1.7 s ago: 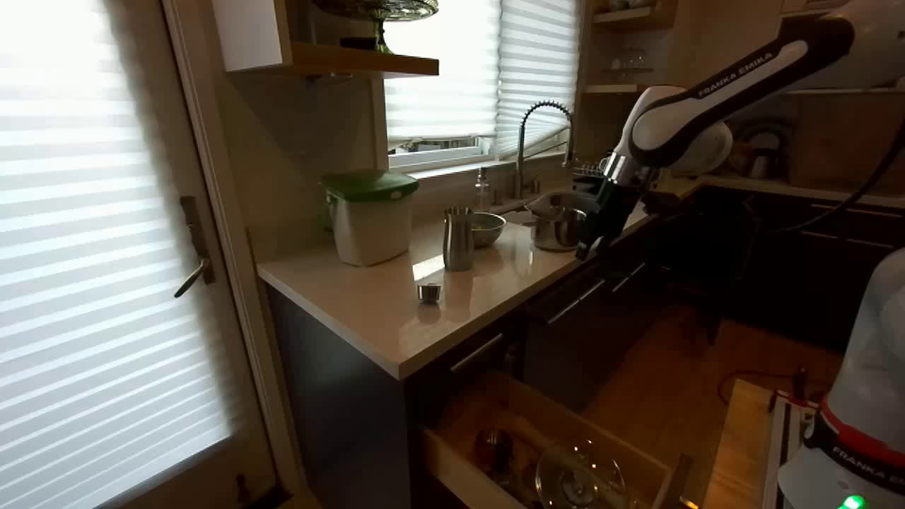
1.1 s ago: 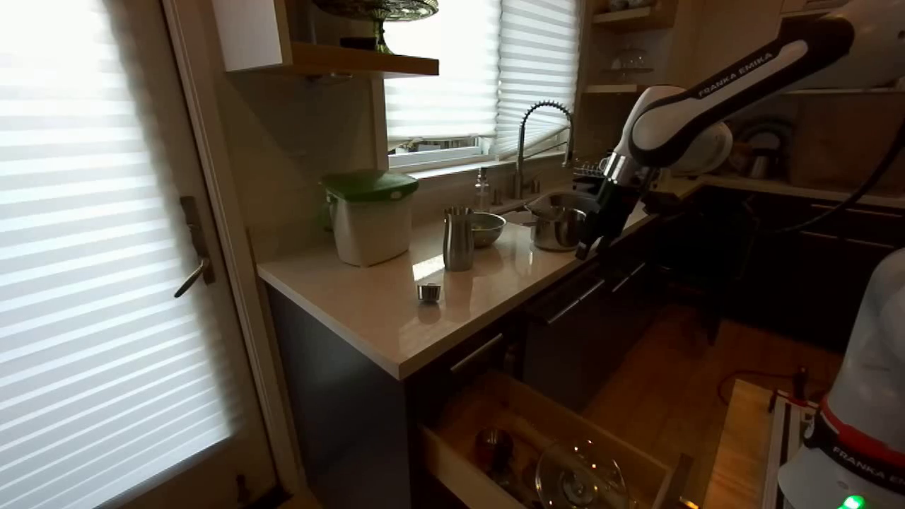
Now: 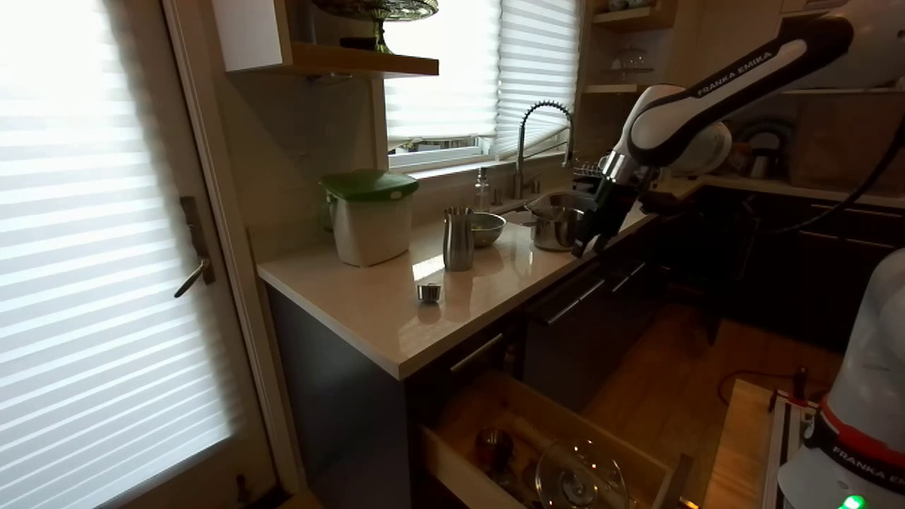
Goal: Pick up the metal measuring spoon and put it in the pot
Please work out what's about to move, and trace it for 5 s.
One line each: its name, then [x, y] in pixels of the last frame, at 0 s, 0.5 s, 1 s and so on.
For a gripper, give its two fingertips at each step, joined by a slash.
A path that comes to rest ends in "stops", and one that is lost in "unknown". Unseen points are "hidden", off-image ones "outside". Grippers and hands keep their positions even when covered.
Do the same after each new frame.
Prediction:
metal measuring spoon: [428, 293] [428, 293] [428, 293] [428, 293] [428, 293] [428, 293] [428, 293] [428, 293] [428, 293] [415, 279] [408, 239]
gripper: [595, 252]/[577, 256] [548, 199]/[525, 193] [534, 170]/[512, 154] [516, 200]/[491, 193] [474, 249]/[449, 258] [467, 256]/[446, 268] [459, 262]/[451, 279] [442, 276]/[439, 292] [431, 287]/[430, 295] [425, 290]/[425, 291] [390, 241]/[389, 241]

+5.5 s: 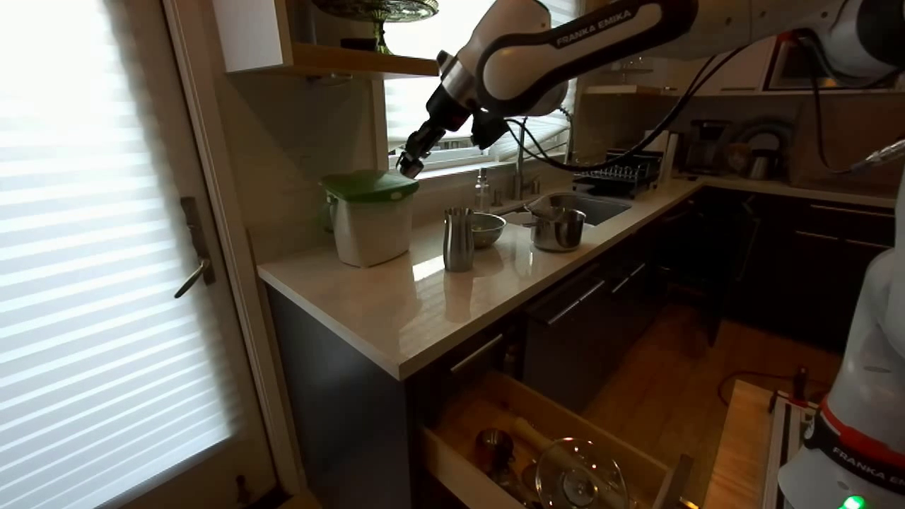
metal measuring spoon: [409, 165] [452, 150] [504, 112] [540, 103] [577, 127] [570, 135] [564, 140] [558, 161] [550, 174] [543, 187] [544, 194]
gripper: [408, 163]/[407, 164] [452, 146]/[451, 146] [510, 102]/[509, 102] [528, 94]/[527, 94] [579, 125]/[578, 125] [569, 130]/[568, 129] [563, 135]/[563, 134] [557, 158]/[556, 157] [548, 164]/[547, 163] [543, 184]/[542, 183] [546, 199]/[545, 198]

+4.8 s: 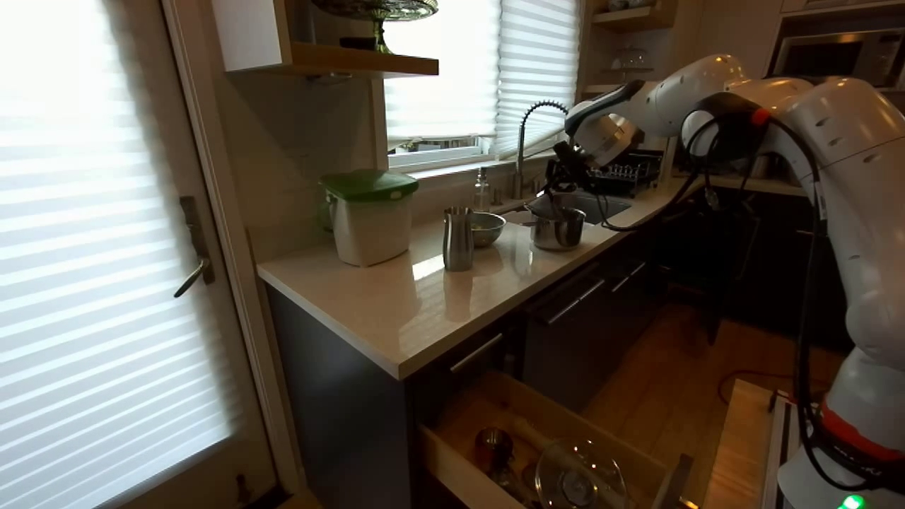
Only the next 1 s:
gripper: [545, 192]/[544, 191] [545, 211]/[543, 208] [556, 189]/[543, 174]

